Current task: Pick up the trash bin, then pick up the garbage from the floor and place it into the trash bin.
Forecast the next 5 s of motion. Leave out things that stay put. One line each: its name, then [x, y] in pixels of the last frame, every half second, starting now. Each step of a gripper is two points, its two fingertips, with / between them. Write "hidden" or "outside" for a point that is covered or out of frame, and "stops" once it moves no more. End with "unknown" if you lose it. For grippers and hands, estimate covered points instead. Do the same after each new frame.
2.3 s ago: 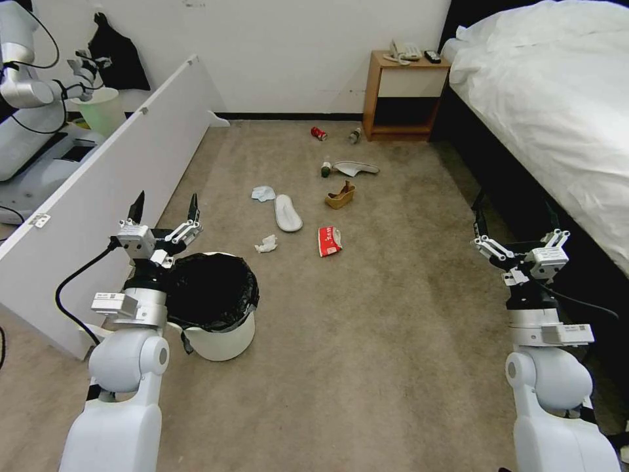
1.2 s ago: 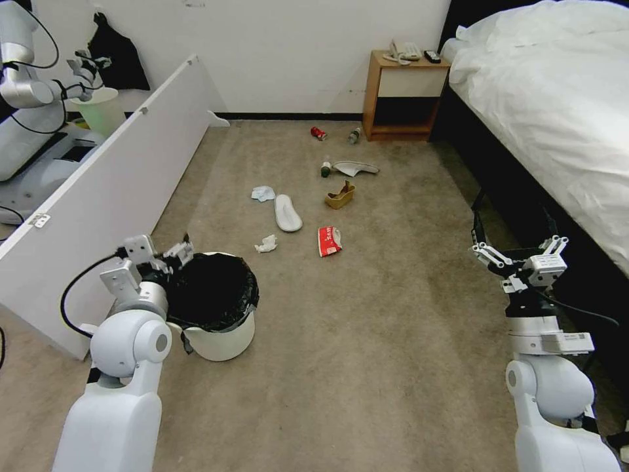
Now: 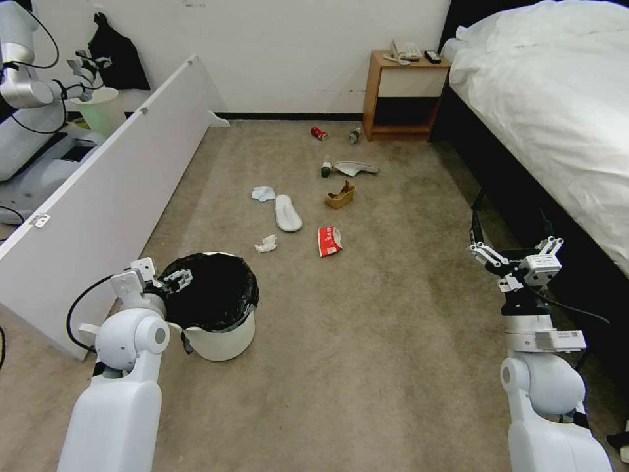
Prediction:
white trash bin with black liner: [210, 306] [210, 306] [210, 306] [212, 306] [215, 306] [222, 303] [225, 280] [229, 266] stops
robot's left gripper: [145, 282]/[186, 270] [148, 290]/[187, 277] [151, 300]/[189, 287] [155, 302]/[187, 291] [170, 301]/[183, 297] [178, 298]/[180, 297] [175, 270]/[177, 269] [176, 254]/[178, 254] stops
robot's right gripper: [537, 210]/[477, 215] [538, 212]/[477, 217] [535, 213]/[475, 218] [536, 213]/[476, 218] [541, 208]/[479, 213] [541, 207]/[479, 212] [546, 215]/[485, 215] [573, 223]/[511, 215] [569, 221]/[507, 213] stops

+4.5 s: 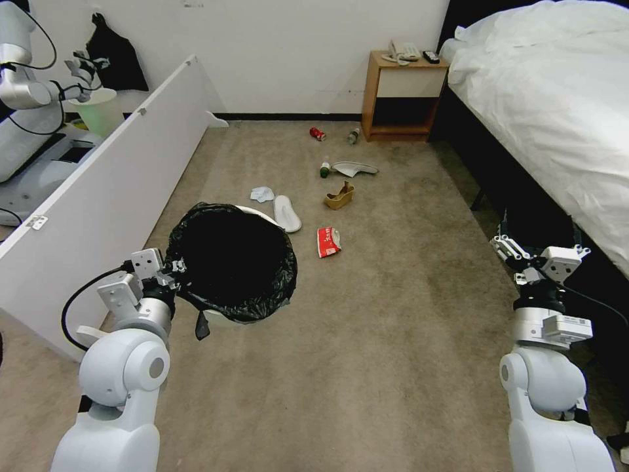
crushed red paper cup: [329, 241] [329, 247] [330, 253] [330, 261] [331, 273] [333, 290] [336, 306] [338, 326] [340, 353] [343, 376] [346, 405]

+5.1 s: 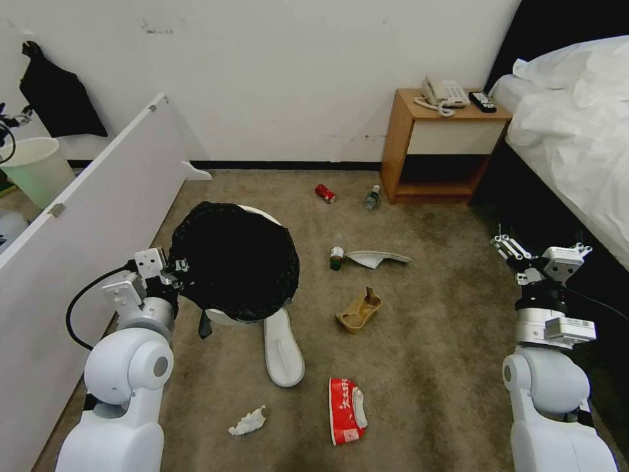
white trash bin with black liner: [235, 264] [235, 264] [234, 265] [233, 271] [231, 275] [232, 278] [234, 283] stops
robot's left gripper: [180, 253]/[182, 253] [180, 253]/[182, 253] [179, 255]/[181, 255] [178, 262]/[180, 261] [178, 265]/[180, 264] [178, 267]/[180, 266] [179, 274]/[182, 274] stops
robot's right gripper: [570, 217]/[507, 211] [565, 218]/[502, 213] [534, 259]/[485, 248] [462, 304]/[422, 309] [440, 354]/[407, 372] [431, 364]/[397, 383] [414, 370]/[383, 389] [407, 379]/[377, 393] [391, 372]/[361, 386] [388, 377]/[359, 391] [384, 380]/[356, 393]

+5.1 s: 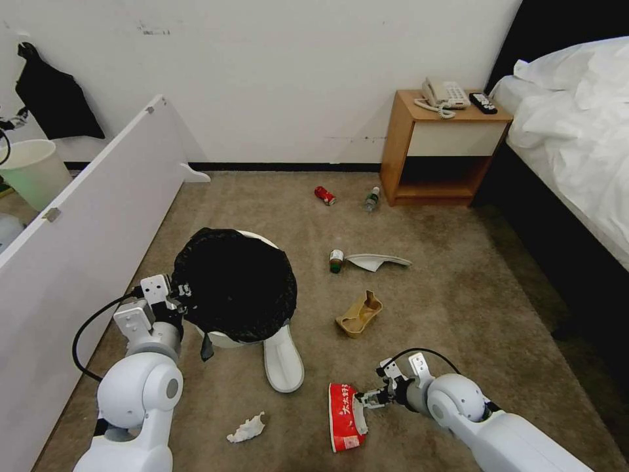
white trash bin with black liner: [235, 288] [236, 289] [237, 289] [238, 289] [239, 289] [240, 289] [241, 290] [240, 291] [241, 288] [249, 291] [260, 300]
crushed red paper cup: [347, 417] [345, 419] [347, 418] [348, 418] [349, 414] [350, 407] [351, 400] [351, 399] [374, 368] [405, 312] [405, 252]
robot's left gripper: [181, 278]/[184, 278] [182, 280]/[185, 279] [184, 279]/[186, 278] [184, 280]/[186, 279] [185, 281]/[188, 280] [186, 280]/[188, 279] [187, 280]/[189, 280] [186, 282]/[188, 281] [187, 279]/[189, 279] [196, 280]/[199, 280] [208, 287]/[210, 286]
robot's right gripper: [384, 381]/[356, 395] [378, 386]/[351, 401] [375, 387]/[348, 403] [376, 387]/[349, 403] [376, 391]/[349, 407] [372, 389]/[356, 399] [365, 391]/[365, 391] [364, 387]/[364, 387] [382, 352]/[382, 352] [417, 296]/[417, 296] [423, 238]/[423, 238]

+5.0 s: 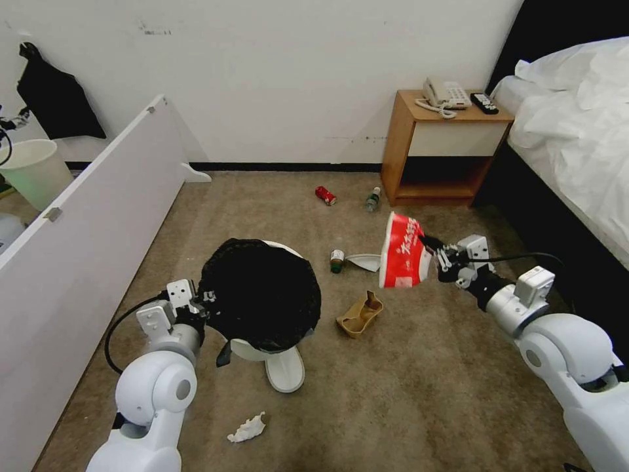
white trash bin with black liner: [260, 300] [292, 300] [324, 301] [356, 294] [375, 297] [380, 297] [375, 294] [344, 277] [321, 266] [301, 256] [286, 248]
crushed red paper cup: [405, 252] [390, 244] [375, 237] [368, 243] [371, 246] [375, 300] [372, 315] [340, 298] [316, 287] [297, 279] [281, 272]
robot's left gripper: [208, 287]/[210, 286] [242, 298]/[244, 298] [270, 291]/[272, 290] [311, 271]/[313, 271] [328, 273]/[329, 273] [328, 276]/[330, 276] [325, 274]/[326, 274] [294, 261]/[296, 260] [261, 247]/[263, 247] [238, 239]/[240, 238] [234, 238]/[236, 237]
robot's right gripper: [423, 238]/[423, 238] [408, 202]/[408, 202] [393, 207]/[393, 207] [386, 226]/[386, 226] [390, 228]/[390, 228] [398, 217]/[388, 226] [408, 207]/[379, 232] [439, 166]/[396, 198] [468, 167]/[421, 186] [469, 199]/[424, 206] [463, 219]/[420, 223]

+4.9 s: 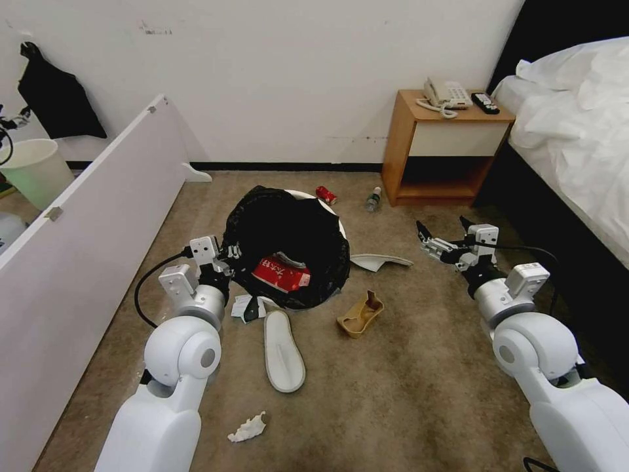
white trash bin with black liner: [286, 248] [288, 247] [289, 246] [289, 243] [289, 241] [286, 239] [287, 240] [288, 241] [291, 244] [296, 244] [299, 244]
crushed red paper cup: [281, 272] [283, 272] [283, 270] [284, 267] [284, 266] [282, 264] [285, 265] [286, 266] [289, 268] [293, 268] [296, 269]
robot's left gripper: [234, 238]/[236, 238] [237, 237]/[239, 236] [235, 234]/[237, 234] [237, 234]/[239, 234] [236, 231]/[238, 230] [233, 230]/[235, 230] [233, 231]/[235, 230] [236, 233]/[238, 233] [240, 235]/[242, 234] [243, 235]/[245, 235] [248, 236]/[250, 235]
robot's right gripper: [462, 218]/[419, 222] [462, 219]/[419, 223] [462, 219]/[419, 223] [463, 219]/[420, 223] [449, 241]/[409, 248] [406, 296]/[373, 312] [375, 329]/[351, 358] [351, 348]/[342, 390] [336, 360]/[330, 402] [321, 375]/[318, 418] [312, 379]/[309, 421]

